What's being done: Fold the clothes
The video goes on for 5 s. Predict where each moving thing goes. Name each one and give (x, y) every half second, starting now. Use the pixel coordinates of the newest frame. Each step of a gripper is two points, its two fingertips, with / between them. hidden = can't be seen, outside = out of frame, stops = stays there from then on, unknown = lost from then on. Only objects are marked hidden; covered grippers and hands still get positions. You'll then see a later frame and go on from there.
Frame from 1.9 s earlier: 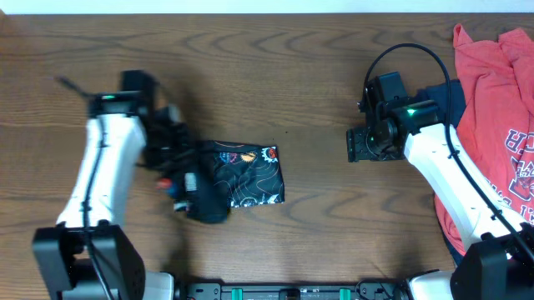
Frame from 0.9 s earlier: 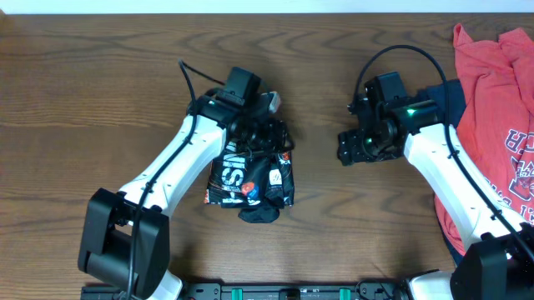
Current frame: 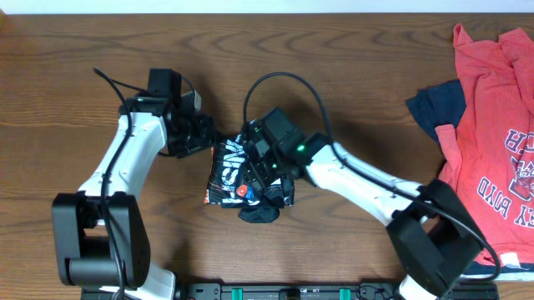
black printed jersey: (249, 179) (253, 178) (254, 184) (249, 186) (258, 191) (263, 193) stops
robot's left gripper: (201, 149)/(221, 142) (204, 178)/(222, 172) (205, 199)/(220, 193) (199, 150)/(225, 143) (213, 186)/(215, 185) (220, 204)/(232, 198) (206, 160)/(237, 154) (222, 153)/(250, 151) (233, 154)/(260, 155) (231, 163)/(257, 168) (259, 164)/(274, 171)
robot's right gripper: (244, 176)/(265, 163) (285, 171)/(288, 170) (287, 161)/(298, 158) (250, 184)/(267, 172) (294, 168)/(303, 165) (315, 163)/(334, 160) (304, 166)/(325, 162) (304, 166)/(325, 162) (309, 165)/(331, 161) (319, 160)/(341, 158) (319, 161)/(341, 159)

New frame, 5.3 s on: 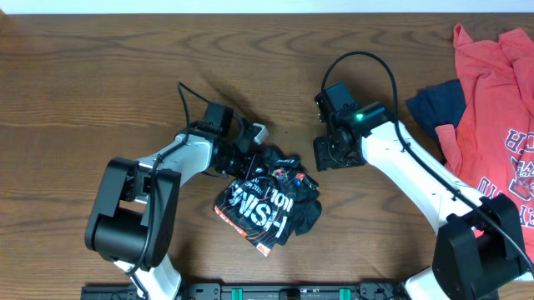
black printed jersey: (269, 199) (203, 113) (168, 116) (147, 118) (147, 118) (147, 118) (147, 118) (147, 118) (142, 118) stops
robot's left gripper: (265, 171)/(266, 171) (174, 95)/(176, 95) (95, 126)/(119, 101) (130, 117)/(160, 97) (128, 126)/(162, 107) (126, 113)/(160, 98) (99, 114)/(129, 95) (104, 99)/(132, 81) (181, 109)/(215, 100) (191, 170)/(231, 168) (164, 170)/(209, 172)
robot's right gripper: (319, 161)/(341, 159) (320, 161)/(342, 159) (320, 163)/(342, 160) (326, 160)/(348, 158) (328, 159)/(351, 157) (332, 164)/(355, 163) (333, 167)/(357, 166) (333, 167)/(357, 166) (316, 139)/(352, 145) (364, 165)/(402, 177) (371, 150)/(413, 160)

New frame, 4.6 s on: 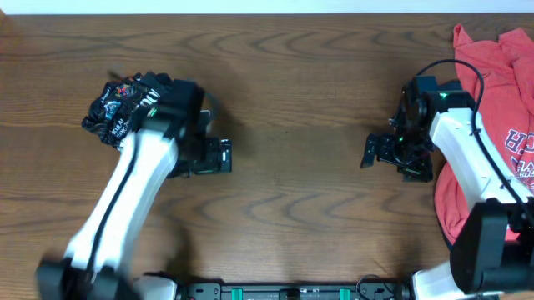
robot's left gripper: (188, 168)/(228, 166) (158, 177)/(204, 179) (149, 186)/(196, 190) (148, 186)/(196, 190) (149, 186)/(196, 190) (149, 186)/(197, 190) (149, 186)/(197, 190) (149, 186)/(197, 190) (147, 190)/(195, 193) (155, 174)/(199, 174) (161, 170)/(202, 170)
robot's right gripper: (363, 165)/(402, 178) (383, 153)/(427, 164) (406, 179)/(451, 193) (410, 196)/(455, 211) (404, 168)/(452, 171) (390, 171)/(436, 170) stops

